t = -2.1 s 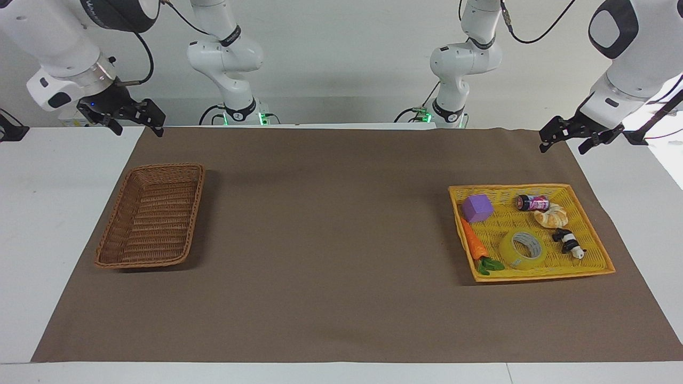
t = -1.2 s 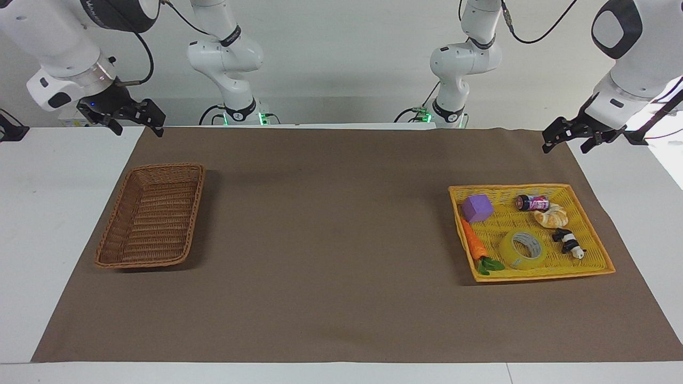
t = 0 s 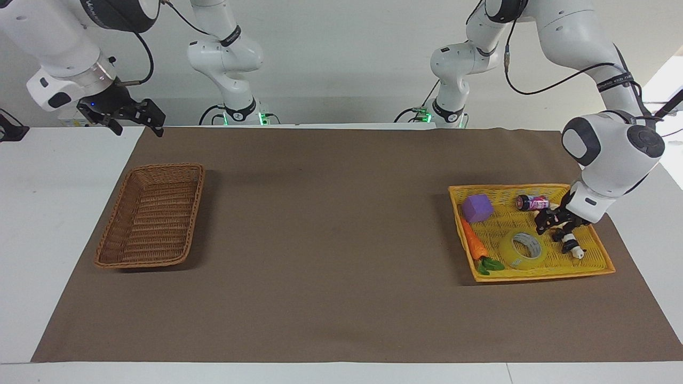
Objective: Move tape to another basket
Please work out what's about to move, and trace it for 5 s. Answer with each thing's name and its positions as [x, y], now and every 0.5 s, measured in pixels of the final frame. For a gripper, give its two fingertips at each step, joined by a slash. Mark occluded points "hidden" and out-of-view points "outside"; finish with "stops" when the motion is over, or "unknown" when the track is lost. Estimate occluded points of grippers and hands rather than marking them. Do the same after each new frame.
yellow tape roll: [523, 250] [523, 250] [523, 250] [523, 247] [503, 230] [436, 213] [391, 205] [380, 202] [410, 206] [442, 209] [332, 168]
robot's left gripper: [541, 233]/[567, 231] [535, 247]/[559, 243] [528, 248]/[546, 245] [531, 248]/[537, 246] [527, 232]/[534, 231] [440, 215]/[447, 213] [386, 203]/[393, 202] [388, 205]/[395, 203] [426, 211]/[432, 209] [461, 214]/[467, 212] [319, 163]/[326, 163]

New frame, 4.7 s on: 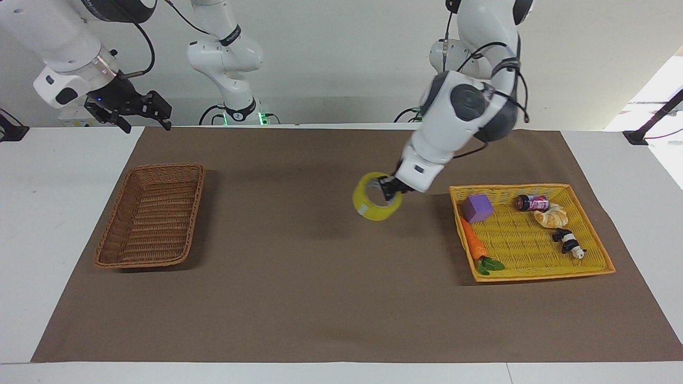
yellow tape roll: [378, 196] [301, 149] [314, 157] [323, 162] [326, 164] [328, 164] stops
robot's left gripper: [391, 200]/[398, 199] [312, 156]/[319, 156] [324, 162]/[332, 162] [334, 168]/[341, 168] [336, 169]/[343, 168] [339, 169]/[346, 168] [341, 168]/[348, 168] [341, 168]/[348, 167] [343, 167]/[350, 167] [343, 167]/[350, 166] [346, 158]/[370, 156]
robot's right gripper: [130, 129]/[168, 127] [140, 134]/[176, 130] [196, 156]/[221, 142] [262, 180]/[276, 165] [293, 177]/[307, 164] [297, 173]/[308, 162] [309, 171]/[320, 161] [312, 168]/[324, 158] [318, 167]/[325, 161] stops

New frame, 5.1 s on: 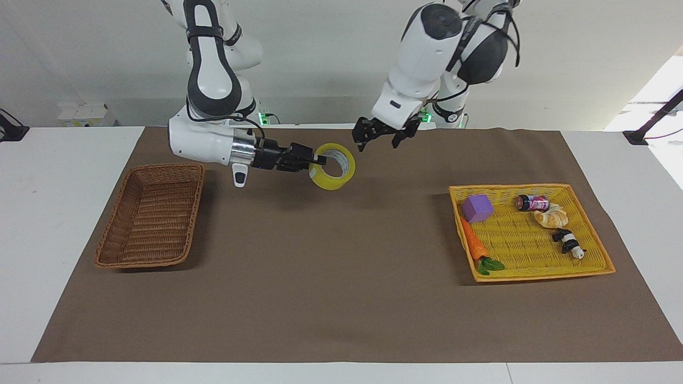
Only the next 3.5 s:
yellow tape roll: [332, 166] [313, 175] [227, 185] [166, 198] [163, 205] [158, 213] stops
robot's left gripper: [364, 150]/[394, 146] [497, 145]/[529, 139] [568, 151]/[595, 143] [566, 153]/[593, 145] [568, 153]/[595, 145] [567, 152]/[595, 145] [559, 152]/[591, 145] [567, 145]/[600, 139]
robot's right gripper: [318, 166]/[325, 161] [311, 169]/[319, 163] [217, 185]/[224, 179] [142, 195]/[148, 188] [152, 203]/[158, 197] [125, 200]/[151, 186] [117, 156]/[154, 151] [111, 133]/[150, 132]

